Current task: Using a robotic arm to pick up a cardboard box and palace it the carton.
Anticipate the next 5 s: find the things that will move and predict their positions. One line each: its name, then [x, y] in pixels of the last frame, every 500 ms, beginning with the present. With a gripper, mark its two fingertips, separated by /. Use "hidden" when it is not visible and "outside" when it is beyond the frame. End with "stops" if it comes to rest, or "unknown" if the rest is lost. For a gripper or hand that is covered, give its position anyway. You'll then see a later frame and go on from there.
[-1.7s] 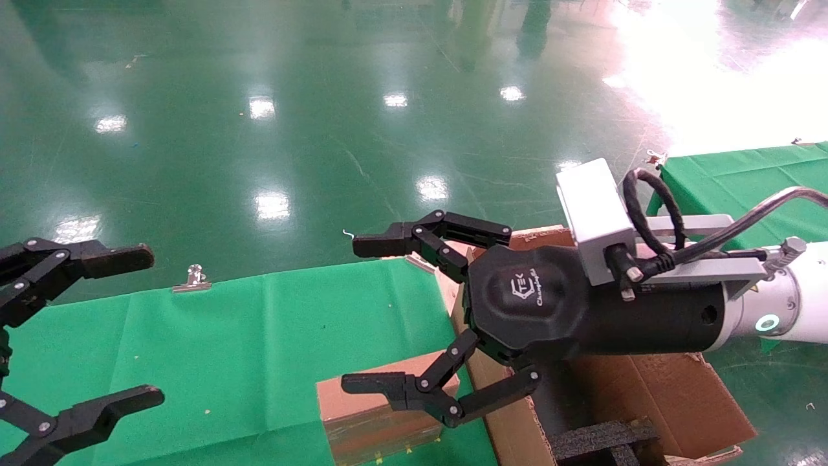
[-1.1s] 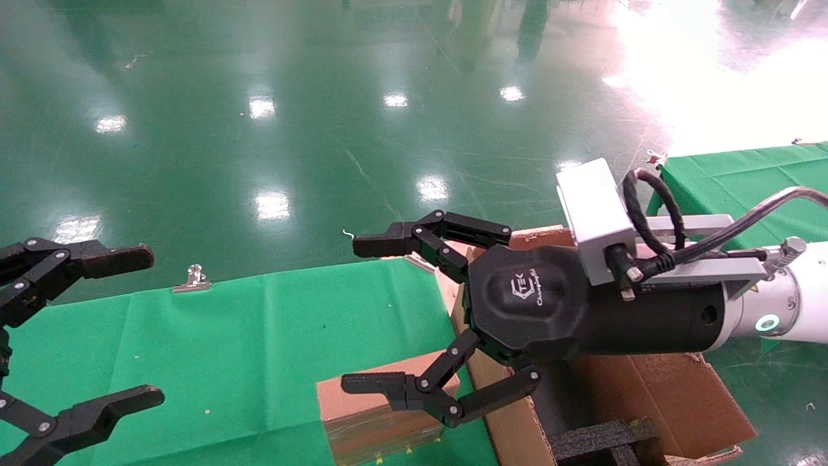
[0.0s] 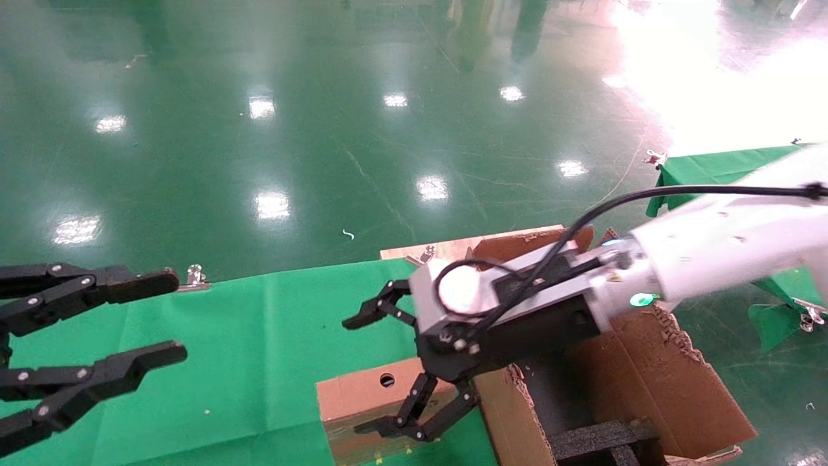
small brown cardboard box: [386, 409] [386, 409] [386, 409] [386, 410] [386, 411] [386, 406] [371, 335] [387, 237] [525, 239] [637, 267] [660, 287]
robot's left gripper: [85, 371]/[78, 301] [91, 344]/[89, 321] [91, 335]/[91, 329] [91, 339]/[90, 324] [87, 363]/[81, 305] [72, 394]/[63, 288] [62, 408]/[52, 282] stops
robot's right gripper: [362, 425]/[350, 346] [392, 427]/[371, 363] [411, 427]/[383, 370] [412, 428]/[384, 374] [409, 425]/[385, 379] [398, 412]/[385, 386] [380, 304]/[371, 285] [411, 232]/[402, 212] [563, 231]/[557, 211] [646, 266]/[648, 248] [667, 287]/[676, 273]

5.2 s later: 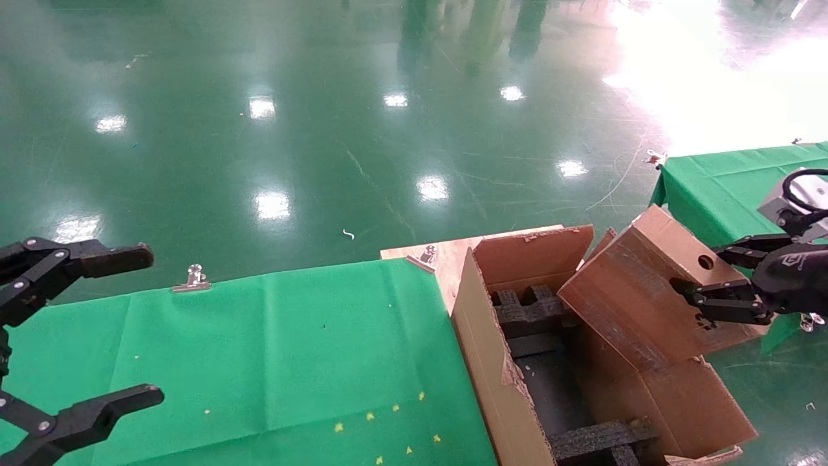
small brown cardboard box: [660, 290] [660, 287] [671, 328] [648, 349] [651, 348] [653, 328] [647, 331] [644, 337] [640, 339] [635, 336] [631, 342]
robot's right gripper: [667, 287]/[677, 274] [665, 295]/[675, 283] [665, 316]/[677, 308] [649, 333]/[662, 327] [654, 320]/[666, 315] [651, 312]/[661, 307] [652, 310]/[663, 306] [646, 320]/[656, 316] [639, 315]/[650, 312] [639, 312]/[649, 308] [636, 323]/[646, 320]

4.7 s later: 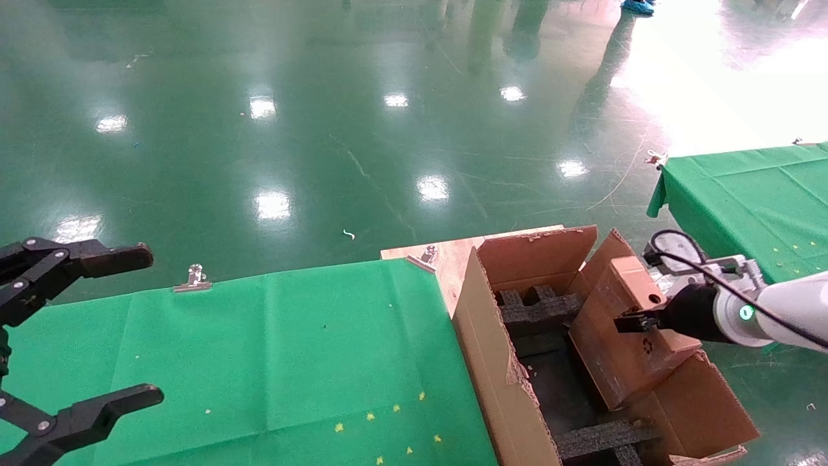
small brown cardboard box: [633, 335] [629, 346] [626, 359] [622, 372] [617, 375] [612, 376] [601, 377] [591, 379] stops
robot's right gripper: [637, 317]/[648, 313] [635, 329]/[645, 325] [627, 347]/[637, 344] [621, 368]/[631, 365] [613, 371]/[622, 367] [611, 366]/[623, 362] [605, 354]/[629, 346] [572, 285]/[610, 273] [505, 198]/[547, 185] [494, 179]/[537, 166] [481, 213]/[521, 197]

